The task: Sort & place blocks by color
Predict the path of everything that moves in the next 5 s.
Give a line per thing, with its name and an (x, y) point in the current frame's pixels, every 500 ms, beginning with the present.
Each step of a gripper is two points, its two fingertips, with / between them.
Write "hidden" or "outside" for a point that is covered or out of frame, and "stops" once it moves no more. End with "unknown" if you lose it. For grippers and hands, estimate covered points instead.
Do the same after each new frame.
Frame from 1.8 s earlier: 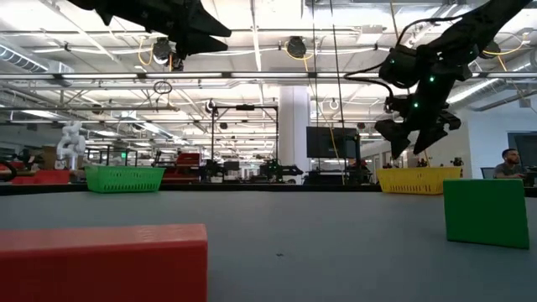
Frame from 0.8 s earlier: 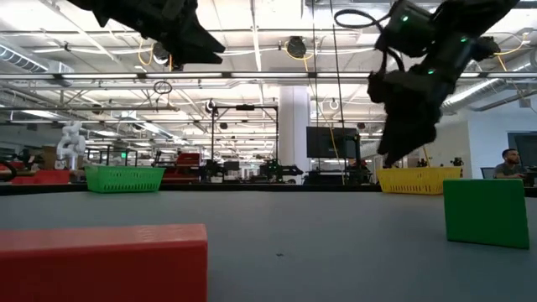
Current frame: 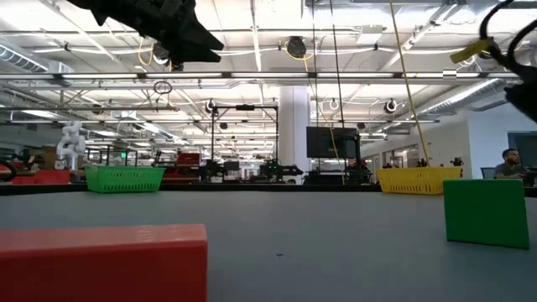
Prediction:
red triangular block: hidden hidden hidden hidden hidden (357, 87) (327, 56) (307, 30) (302, 28) (296, 32) (290, 35)
robot's left gripper: (220, 60)/(223, 49) (220, 61)/(223, 50) (220, 61)/(223, 49) (220, 61)/(223, 49) (223, 55)/(226, 43) (229, 38)/(231, 23) (248, 32)/(248, 13) (276, 17)/outside (286, 23)/outside (288, 30)/(288, 9) (306, 37)/(308, 16)
robot's right gripper: outside outside outside outside outside (427, 118)/(431, 135) (315, 51)/(313, 64) (306, 29)/(303, 40) (295, 33)/(292, 41) (289, 30)/(288, 39) (289, 33)/(289, 41)

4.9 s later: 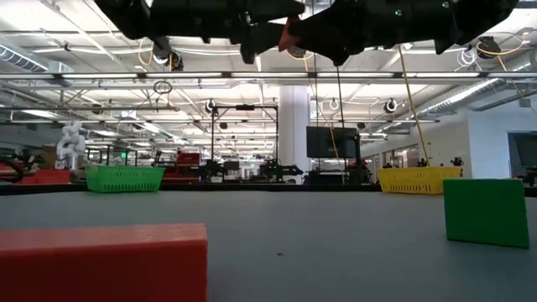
red triangular block: (290, 34) (291, 37) (291, 39) (294, 22) (297, 18) (297, 13) (296, 2) (298, 2) (297, 5) (271, 4) (187, 12)
robot's left gripper: (302, 32)/(303, 11) (321, 43)/(326, 27) (321, 43)/(327, 23) (317, 24)/outside (318, 17)/outside (318, 10)/outside outside outside outside outside (247, 9)/outside
robot's right gripper: (289, 30)/(288, 38) (289, 39)/(289, 46) (290, 33)/(291, 40) (294, 16)/(294, 24) (298, 13)/(298, 21) (298, 11)/(298, 19) outside/(299, 4) outside/(299, 8) (298, 2)/(299, 14) (298, 11)/(298, 22) (298, 16)/(298, 26)

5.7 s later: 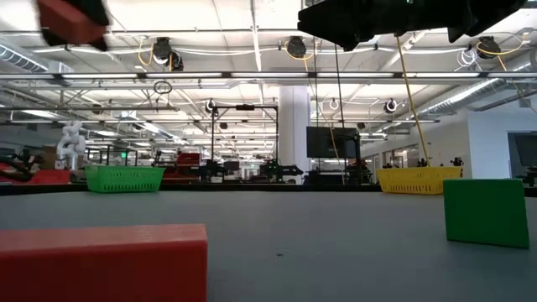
robot's left gripper: (109, 47)/(109, 28) outside outside outside (96, 58)/(76, 11) outside (242, 48)/(244, 34) (158, 75)/(152, 53) (63, 80)/(44, 48) outside outside

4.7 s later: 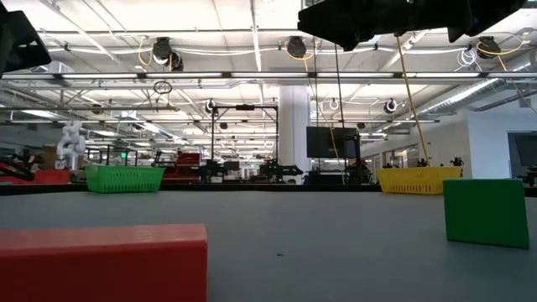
red cube: hidden hidden hidden hidden hidden hidden hidden (282, 112) (251, 170) (238, 193) (238, 193)
robot's left gripper: outside outside outside outside outside outside (239, 111)/(233, 110) (281, 108)/(282, 103) (263, 130)/(263, 122) (261, 129)/(261, 112) (273, 112)/(275, 82)

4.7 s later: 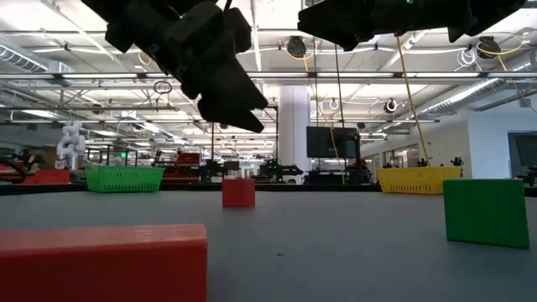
red cube: (238, 193) (238, 193) (238, 193) (238, 193) (238, 193) (238, 193) (238, 193) (243, 188) (290, 166) (389, 132) (418, 146)
robot's left gripper: (261, 129)/(262, 106) (274, 111)/(276, 81) (279, 66)/(281, 34) outside (230, 11)/outside (224, 13)/outside (223, 12)/outside (224, 14)/outside (224, 18)/outside stops
robot's right gripper: (298, 17)/(299, 27) (298, 17)/(299, 27) (298, 15)/(298, 26) (299, 22)/(300, 39) (297, 55)/(299, 70) (247, 133)/(260, 150) (220, 166)/(239, 176) (232, 188)/(244, 191) (293, 144)/(298, 142) (400, 120)/(407, 116) (416, 148)/(428, 142)

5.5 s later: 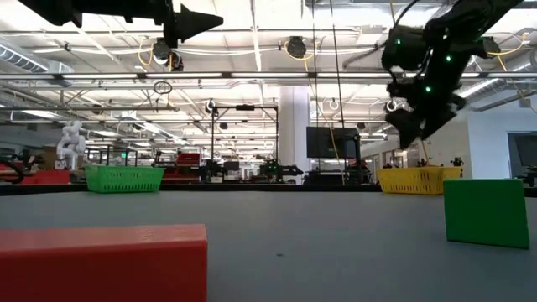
long red block: (94, 267) (94, 267) (94, 267) (94, 267) (94, 267) (93, 266) (91, 264) (90, 262) (165, 218) (291, 147) (352, 121)
robot's left gripper: (224, 20)/outside (224, 20)/outside (223, 32)/outside outside (176, 1)/outside (167, 2)/outside (168, 2)/outside (168, 3)/outside (171, 6)/outside (176, 2)/outside (175, 0)/outside
robot's right gripper: (405, 150)/(425, 140) (353, 86)/(346, 107) (345, 27)/(312, 78) (265, 49)/(234, 105) (188, 9)/(178, 110) (164, 146)/(178, 169) (169, 150)/(180, 166) (145, 226)/(167, 209) (157, 196)/(164, 188) (305, 118)/(306, 113) (395, 121)/(402, 118)

